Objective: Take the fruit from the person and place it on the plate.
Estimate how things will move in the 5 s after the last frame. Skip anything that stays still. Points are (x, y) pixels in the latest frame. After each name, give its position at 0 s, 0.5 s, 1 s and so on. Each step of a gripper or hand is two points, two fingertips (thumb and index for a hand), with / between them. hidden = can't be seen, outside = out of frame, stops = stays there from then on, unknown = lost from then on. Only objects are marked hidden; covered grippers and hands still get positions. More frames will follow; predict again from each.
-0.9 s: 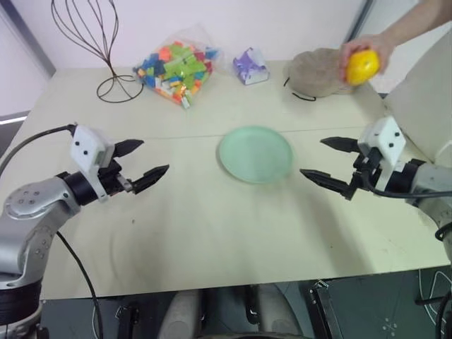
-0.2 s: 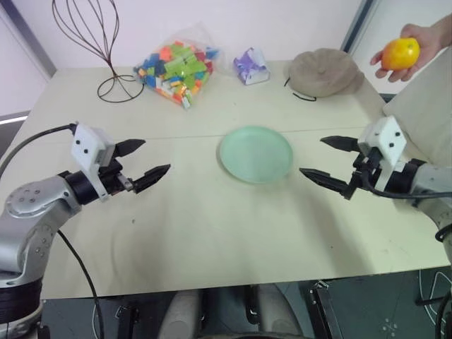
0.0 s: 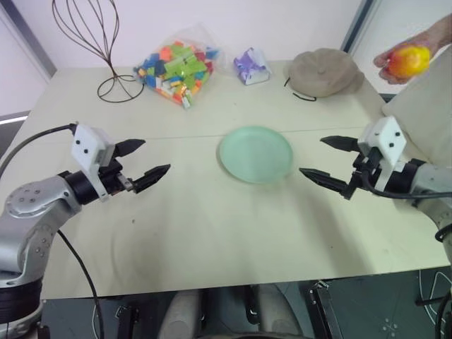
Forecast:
yellow-red round fruit: (409, 61) (396, 83) (175, 47) (153, 70) (148, 70) (145, 73) (145, 77) (155, 79) (210, 104) (235, 136) (239, 146)
left gripper: (146, 141)/(171, 165) (147, 141)/(171, 165) (144, 135)/(172, 158) (114, 91)/(155, 112) (112, 78)/(154, 95) (119, 72)/(159, 88) (126, 71)/(166, 83) (139, 73)/(172, 83) (200, 97)/(222, 113) (228, 126)/(244, 144) (232, 134)/(248, 156)
right gripper: (320, 139)/(299, 168) (319, 139)/(299, 168) (319, 138)/(297, 167) (309, 136)/(289, 166) (308, 134)/(288, 164) (310, 133)/(288, 163) (313, 131)/(290, 162) (313, 131)/(289, 162) (312, 131)/(287, 161) (314, 135)/(287, 165) (321, 139)/(291, 167)
human hand: (404, 44)/(374, 62) (413, 76)/(377, 95) (174, 29)/(161, 57) (148, 56)/(147, 76) (144, 58)/(144, 76) (140, 60)/(143, 78) (138, 64)/(147, 78) (168, 62)/(178, 81) (376, 112)/(366, 110) (388, 120)/(377, 117) (391, 125)/(379, 118)

